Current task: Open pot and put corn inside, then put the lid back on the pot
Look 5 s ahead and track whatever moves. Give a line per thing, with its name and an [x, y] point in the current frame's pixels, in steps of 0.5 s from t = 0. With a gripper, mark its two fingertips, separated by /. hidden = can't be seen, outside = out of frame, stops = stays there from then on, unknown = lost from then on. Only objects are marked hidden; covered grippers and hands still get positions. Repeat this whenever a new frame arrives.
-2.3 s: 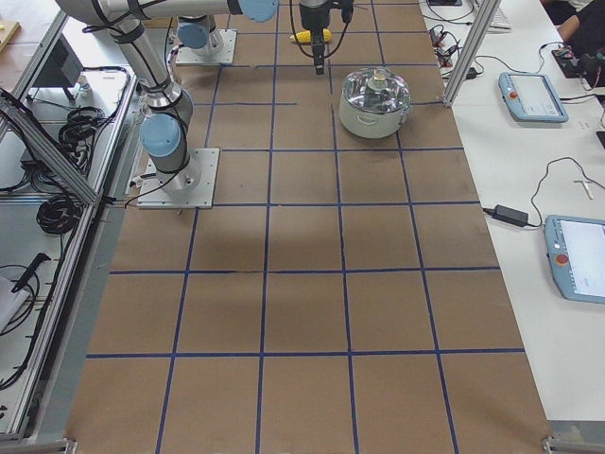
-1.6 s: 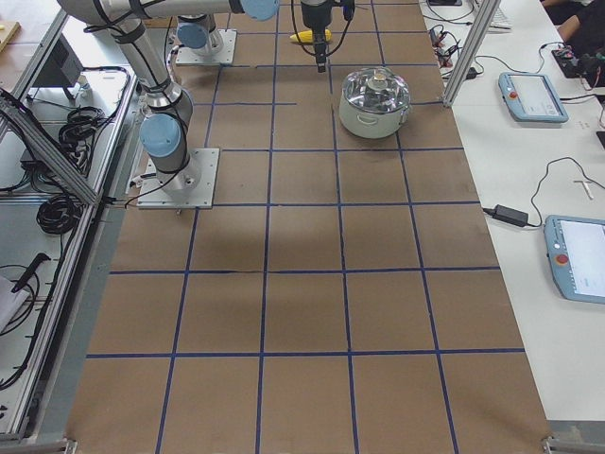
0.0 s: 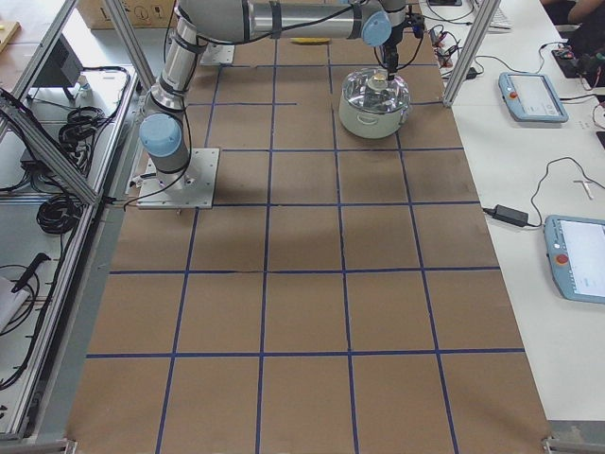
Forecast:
glass pot lid: [376, 89] [376, 89] [376, 89] [376, 89] [378, 88] [379, 86] [378, 74] [371, 40] [354, 36] [340, 43] [331, 60]
robot's right gripper: [387, 65]/[391, 80] [385, 71]/[389, 86] [384, 75]/[387, 90] [381, 75]/[385, 89] [381, 78]/[383, 89] [381, 78]/[383, 87] [395, 64]/[397, 73] [384, 29]/[385, 39] [357, 16]/[358, 27] [345, 35]/[346, 45] [334, 54]/[334, 63]

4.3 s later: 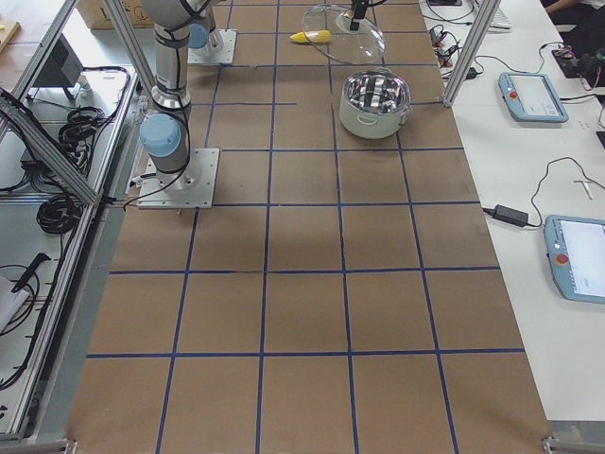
glass pot lid: [344, 35] [335, 52] [326, 68] [323, 74] stops
robot's left gripper: outside outside outside outside outside outside outside outside outside [320, 17]/[320, 27] [319, 34]/[319, 45]
robot's right gripper: [351, 24]/[352, 34] [338, 47]/[338, 57] [331, 57]/[331, 67] [328, 60]/[329, 70] stops

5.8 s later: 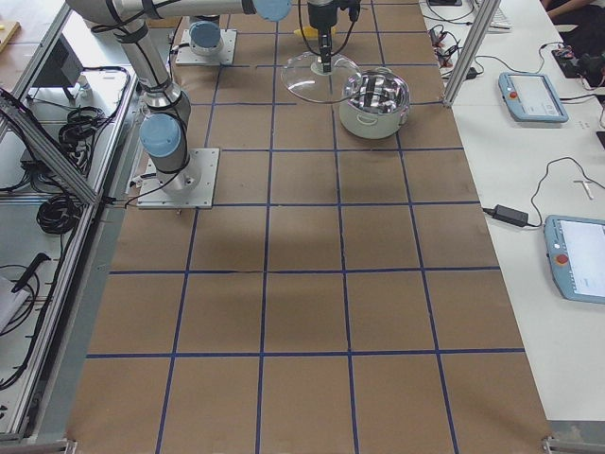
glass pot lid: [321, 78] [321, 77] [321, 77] [321, 77] [321, 77] [321, 77] [321, 77] [326, 76] [339, 77] [359, 81] [367, 83]
yellow corn cob: [315, 30] [330, 28] [345, 29] [362, 40] [379, 51] [380, 71] [375, 93] [373, 105] stops
robot's left gripper: [323, 33]/[323, 38] [333, 28]/[334, 32] [351, 32]/[352, 35] [374, 44]/[375, 47] [390, 55]/[390, 58] [391, 66]/[391, 69] [390, 60]/[390, 70] [378, 39]/[378, 50] [350, 4]/[351, 15] outside outside
robot's right gripper: [328, 63]/[328, 73] [328, 63]/[328, 73] [327, 63]/[328, 73] [327, 62]/[327, 72] [327, 62]/[327, 72] [327, 62]/[327, 72] [327, 62]/[327, 72] [328, 62]/[328, 71] [345, 62]/[346, 72] [363, 68]/[365, 77] [378, 71]/[381, 80]

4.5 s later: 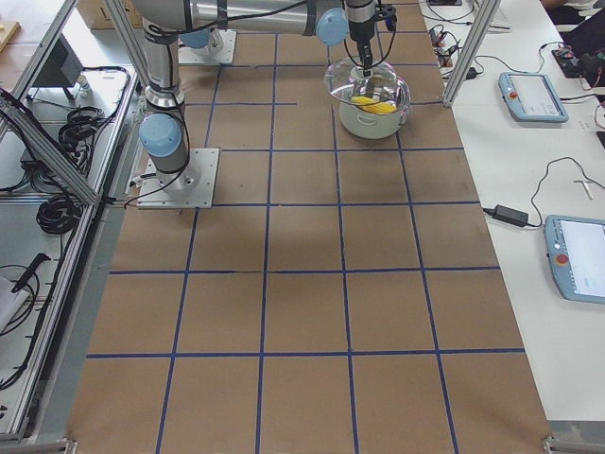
glass pot lid: [361, 81] [367, 84] [373, 86] [378, 88] stops
robot's right gripper: [365, 68]/[367, 77] [379, 72]/[382, 80] [382, 77]/[385, 85] [383, 78]/[387, 86] [384, 78]/[387, 86] [383, 79]/[386, 88] [381, 78]/[384, 87] [379, 79]/[383, 88] [379, 78]/[383, 87] [386, 64]/[392, 81] [393, 55]/[398, 73]

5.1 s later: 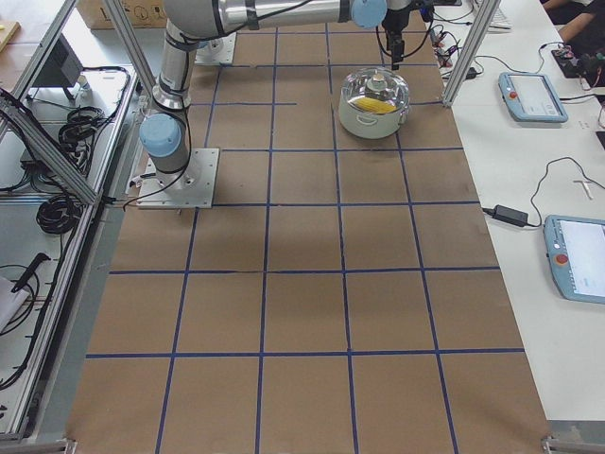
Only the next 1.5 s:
robot's right gripper: [390, 52]/[395, 70] [348, 36]/[350, 55] [318, 55]/[318, 74] [316, 55]/[316, 74]

